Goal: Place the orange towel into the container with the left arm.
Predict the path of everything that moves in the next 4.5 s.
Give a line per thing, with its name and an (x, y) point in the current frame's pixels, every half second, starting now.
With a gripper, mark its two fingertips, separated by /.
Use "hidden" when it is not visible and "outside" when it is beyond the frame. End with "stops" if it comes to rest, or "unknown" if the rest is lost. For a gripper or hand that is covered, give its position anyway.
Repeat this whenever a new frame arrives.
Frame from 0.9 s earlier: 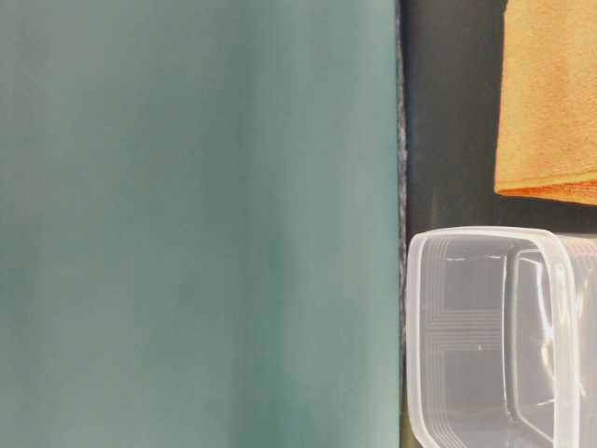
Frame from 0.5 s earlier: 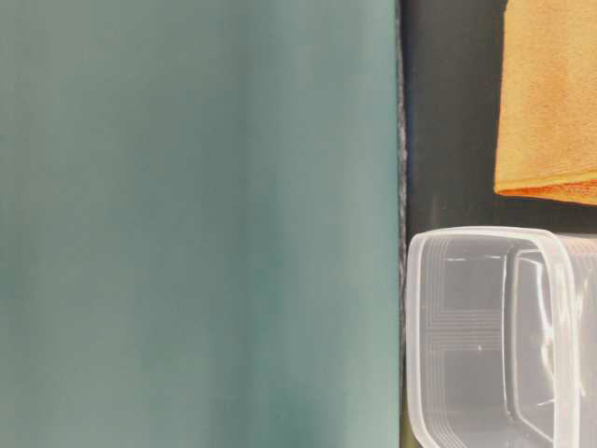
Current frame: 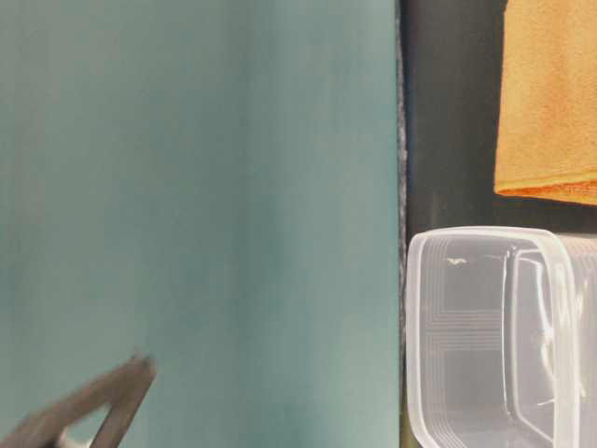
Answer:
orange towel: (552, 98) (552, 98) (552, 98) (552, 98) (491, 139) (390, 206) (292, 273) (387, 300) (481, 327) (536, 343)
robot gripper: (152, 366)/(140, 357) (299, 171)/(290, 162) (504, 42)/(497, 35) (584, 56)/(581, 43) (513, 125)/(511, 110) (374, 212)/(371, 199) (238, 297)/(232, 288) (285, 333)/(268, 310) (332, 369)/(305, 333) (359, 390)/(326, 346)

